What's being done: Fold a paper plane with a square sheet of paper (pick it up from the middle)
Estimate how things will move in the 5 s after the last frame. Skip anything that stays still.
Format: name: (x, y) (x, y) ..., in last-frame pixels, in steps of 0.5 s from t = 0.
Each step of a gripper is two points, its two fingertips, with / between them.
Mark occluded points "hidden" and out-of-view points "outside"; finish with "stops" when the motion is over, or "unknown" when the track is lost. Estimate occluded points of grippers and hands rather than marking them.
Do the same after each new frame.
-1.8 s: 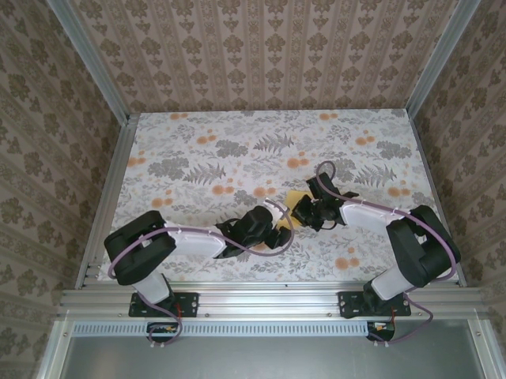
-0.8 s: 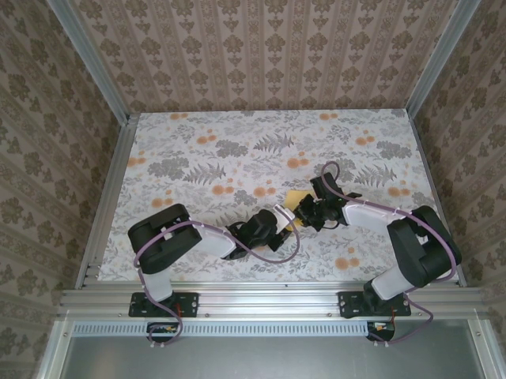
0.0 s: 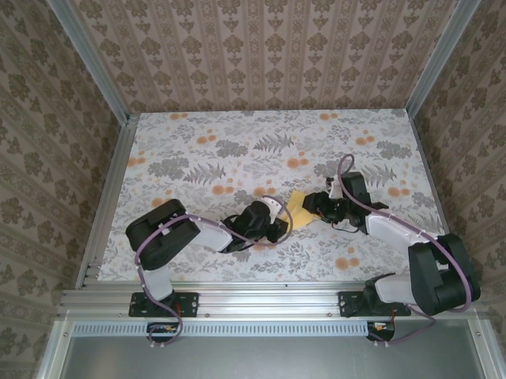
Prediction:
robot's left gripper: (284, 223)/(286, 224) (283, 224)/(285, 224) (282, 223)/(284, 223) (283, 223)/(286, 224) (278, 221)/(285, 222) (275, 218)/(284, 220) (276, 215)/(285, 217) (281, 212)/(289, 215) (284, 214)/(284, 214) (288, 216)/(289, 216) (292, 218)/(293, 218)
robot's right gripper: (301, 205)/(308, 210) (297, 214)/(301, 217) (294, 214)/(298, 217) (292, 213)/(298, 217) (290, 210)/(297, 215) (290, 209)/(298, 214) (291, 208)/(298, 214) (291, 208)/(298, 214) (293, 208)/(300, 214) (298, 204)/(305, 209) (297, 210)/(304, 214)

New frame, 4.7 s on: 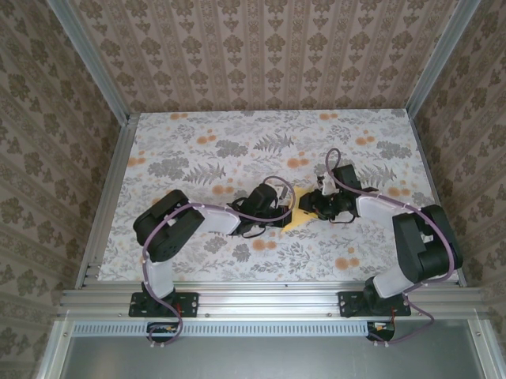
robot's left gripper: (290, 216)/(291, 216) (293, 218)/(294, 218) (292, 217)/(296, 217) (294, 214)/(295, 214) (291, 213)/(292, 213) (290, 215)/(294, 215) (295, 210)/(299, 211) (297, 211)/(298, 212) stops

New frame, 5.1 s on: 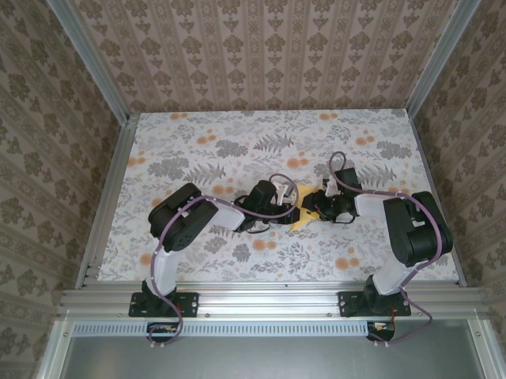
robot's left gripper: (298, 215)/(301, 215) (292, 212)/(298, 212) (284, 213)/(291, 213) (292, 214)/(296, 214) (297, 217)/(300, 217) (296, 217)/(299, 217) (296, 218)/(299, 218) (296, 218)/(299, 218) (287, 211)/(292, 211) (283, 214)/(288, 214) (287, 216)/(292, 215)

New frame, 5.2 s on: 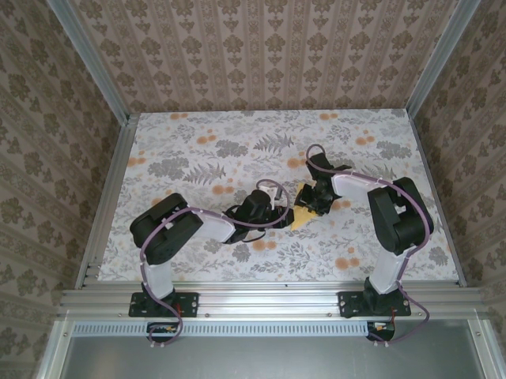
robot's left gripper: (290, 215)/(294, 215) (294, 216)/(298, 216) (298, 217)/(302, 217) (296, 219)/(300, 219) (295, 226)/(296, 226) (289, 227)/(291, 227) (291, 224)/(294, 225) (299, 222)/(301, 222) stops

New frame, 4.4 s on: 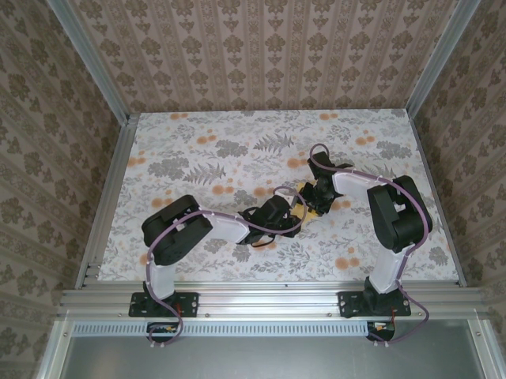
yellow paper sheet: (304, 205) (304, 205) (304, 205) (304, 205) (303, 205) (302, 205) (296, 209) (289, 212) (287, 211) (287, 209) (292, 201)
robot's left gripper: (297, 224)/(299, 224) (296, 221)/(299, 221) (296, 222)/(298, 222) (296, 223)/(296, 223) (296, 223)/(296, 223) (295, 223)/(296, 223) (283, 227)/(284, 227) (275, 220)/(277, 220) (279, 226)/(279, 226) (277, 228)/(277, 228) (271, 232)/(271, 232)
robot's right gripper: (299, 208)/(310, 214) (299, 208)/(310, 214) (299, 208)/(310, 214) (298, 204)/(309, 211) (296, 192)/(302, 196) (295, 208)/(297, 209) (293, 209)/(294, 209) (279, 219)/(280, 220) (277, 217)/(278, 218) (279, 212)/(280, 213) (286, 198)/(287, 199)

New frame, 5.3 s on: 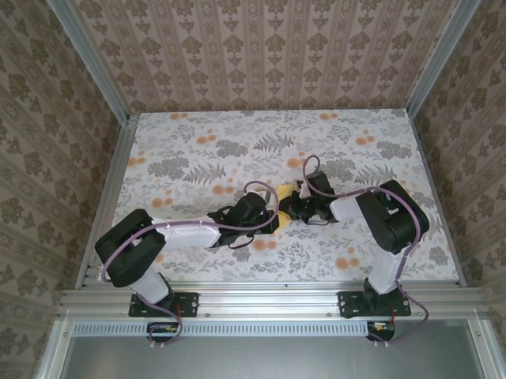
robot's left gripper: (275, 220)/(277, 220) (275, 227)/(275, 227) (273, 228)/(274, 228) (273, 228)/(274, 228) (273, 228)/(274, 228) (274, 229)/(274, 229) (274, 229)/(275, 229) (271, 230)/(274, 229) (255, 217)/(266, 214) (264, 220)/(273, 219) (267, 221)/(270, 221)
robot's right gripper: (277, 210)/(278, 211) (275, 212)/(276, 214) (276, 211)/(278, 212) (283, 200)/(285, 201) (278, 209)/(280, 210) (285, 200)/(287, 201) (293, 187)/(295, 189) (298, 174)/(303, 177) (285, 203)/(293, 206) (283, 207)/(289, 209) (280, 207)/(285, 209)

